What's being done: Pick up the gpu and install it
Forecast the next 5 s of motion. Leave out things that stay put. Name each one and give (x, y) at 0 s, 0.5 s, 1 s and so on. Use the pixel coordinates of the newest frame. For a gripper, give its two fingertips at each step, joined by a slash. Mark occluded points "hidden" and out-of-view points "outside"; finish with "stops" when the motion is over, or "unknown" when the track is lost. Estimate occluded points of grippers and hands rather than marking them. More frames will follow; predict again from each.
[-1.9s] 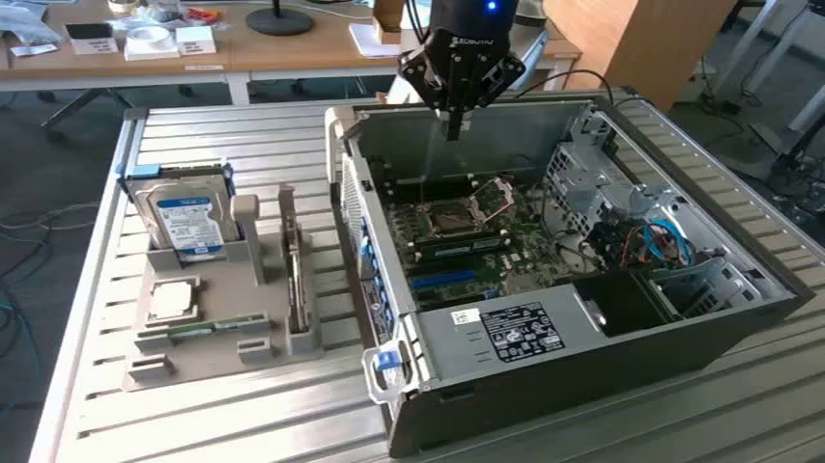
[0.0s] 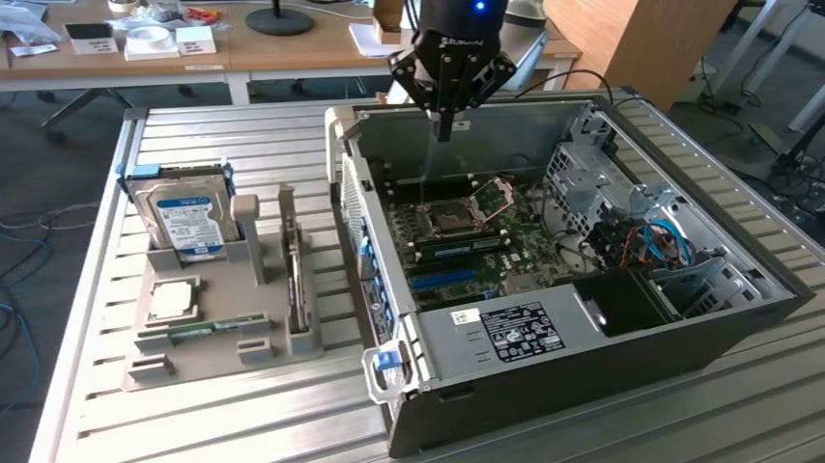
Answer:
gripper: (441, 138)/(440, 138) (433, 139)/(433, 139) (426, 140)/(425, 140) (418, 141)/(417, 141) (410, 142)/(410, 142) (403, 143)/(403, 143) (397, 143)/(397, 143) (392, 144)/(391, 144) (386, 145)/(386, 145) stops

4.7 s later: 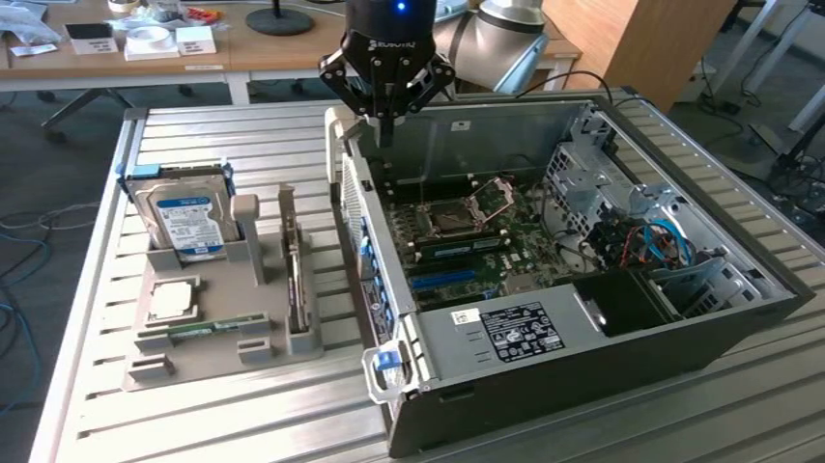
gripper: (384, 145)/(383, 145) (383, 145)/(383, 145) (380, 145)/(380, 145) (376, 146)/(375, 146) (372, 146)/(371, 146) (371, 146)/(371, 146) (369, 147)/(369, 147) (365, 147)/(365, 147) (361, 147)/(361, 147) (356, 148)/(356, 148) (349, 149)/(349, 149)

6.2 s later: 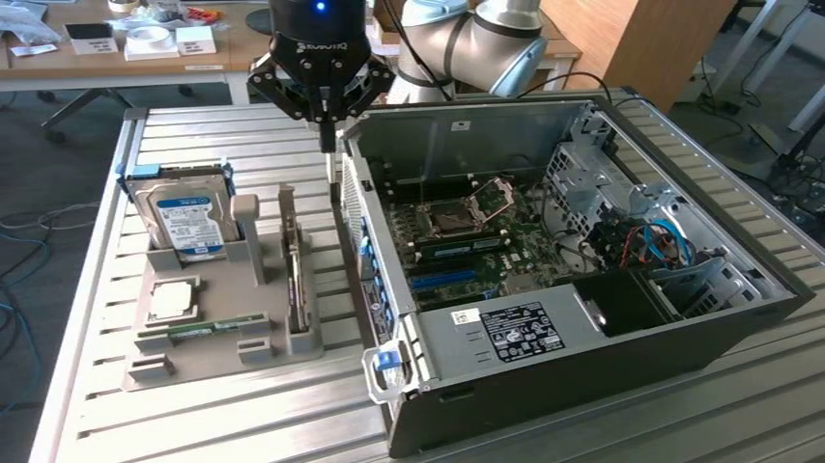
gripper: (330, 151)/(329, 151) (324, 152)/(323, 152) (323, 152)/(322, 152) (321, 152)/(320, 152) (317, 152)/(317, 152) (317, 152)/(316, 152) (317, 152)/(316, 152) (316, 152)/(316, 152) (310, 153)/(309, 153) (302, 154)/(301, 154) (294, 155)/(293, 155)

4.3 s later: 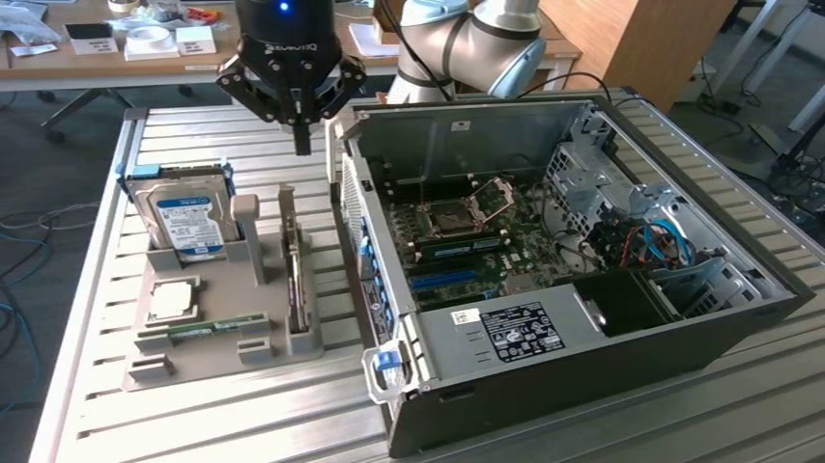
gripper: (305, 154)/(305, 154) (297, 155)/(297, 155) (289, 156)/(288, 156) (283, 156)/(283, 156) (281, 160)/(280, 160) (279, 165)/(279, 165) (278, 172)/(277, 172) (276, 178)/(276, 178) stops

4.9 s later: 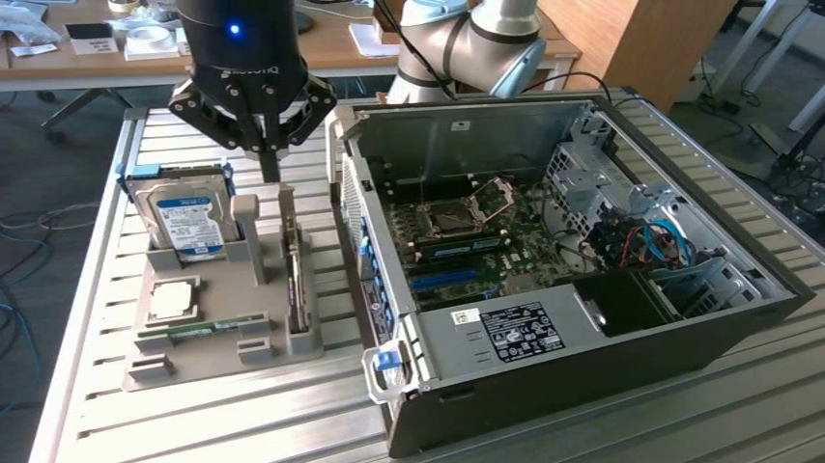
gripper: (274, 181)/(273, 181) (273, 181)/(272, 181) (272, 181)/(272, 181) (273, 181)/(272, 181) (273, 181)/(272, 181) (273, 181)/(272, 181) (273, 181)/(272, 181) (285, 180)/(260, 182) (292, 179)/(251, 182) (293, 181)/(252, 184) (293, 188)/(253, 191)

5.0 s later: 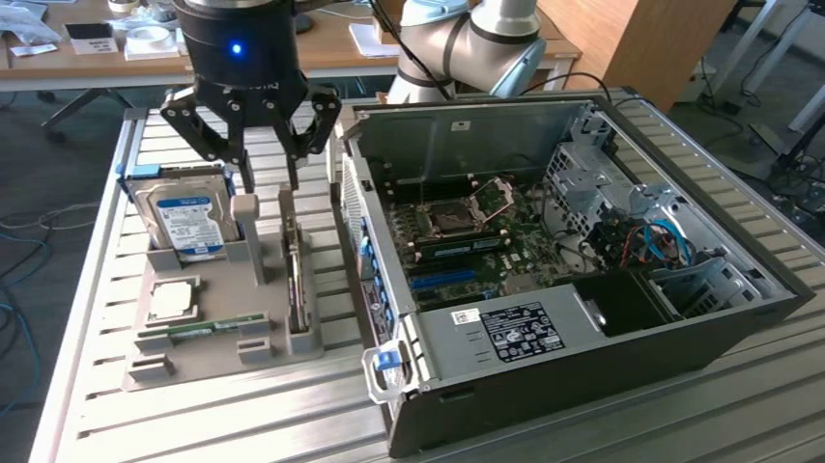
gripper: (293, 188)/(253, 191) (294, 194)/(255, 198) (295, 201)/(256, 204) (296, 206)/(257, 209) (296, 207)/(257, 210) (296, 207)/(257, 210) (296, 210)/(258, 213) (297, 215)/(259, 218) stops

